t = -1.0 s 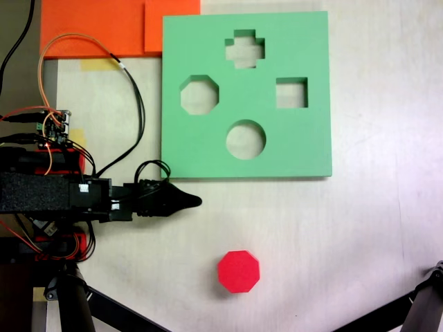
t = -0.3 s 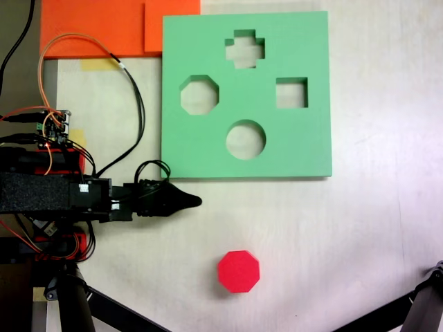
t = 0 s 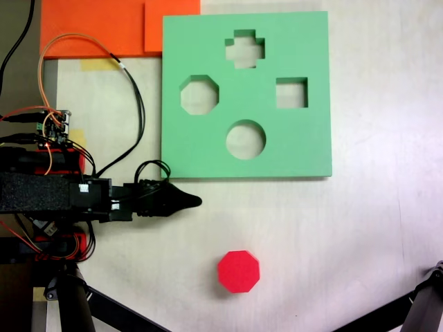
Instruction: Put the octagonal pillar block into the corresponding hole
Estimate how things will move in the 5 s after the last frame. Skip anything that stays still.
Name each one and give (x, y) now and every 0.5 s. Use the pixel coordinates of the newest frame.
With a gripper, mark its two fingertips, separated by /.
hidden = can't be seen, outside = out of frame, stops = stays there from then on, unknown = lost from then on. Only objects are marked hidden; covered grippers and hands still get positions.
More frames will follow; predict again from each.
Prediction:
red octagonal pillar block: (239, 271) (239, 271) (239, 271) (239, 271) (239, 271) (239, 271) (239, 271) (239, 268) (238, 258) (235, 201) (198, 112)
gripper: (202, 203)/(183, 202) (191, 245)/(183, 223) (187, 265)/(183, 233) (216, 286)/(209, 243) (235, 312)/(223, 245) (235, 307)/(224, 245) (239, 302)/(226, 246) (240, 293)/(230, 252) (237, 288)/(228, 248) (233, 221)/(223, 181) (202, 139)/(189, 100)

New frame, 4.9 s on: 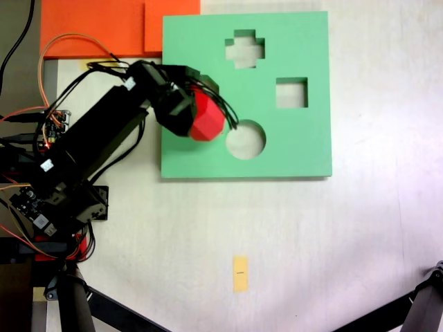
red octagonal pillar block: (199, 113) (192, 102) (196, 89) (194, 88) (195, 88) (196, 86) (197, 88) stops
gripper: (205, 143)/(192, 105) (200, 131)/(192, 93) (206, 116)/(197, 79) (202, 116)/(192, 79) (204, 116)/(190, 81) (206, 115)/(192, 81) (214, 118)/(198, 85) (222, 130)/(195, 76) (228, 151)/(187, 104) (236, 218)/(217, 201) (204, 205)/(184, 204)

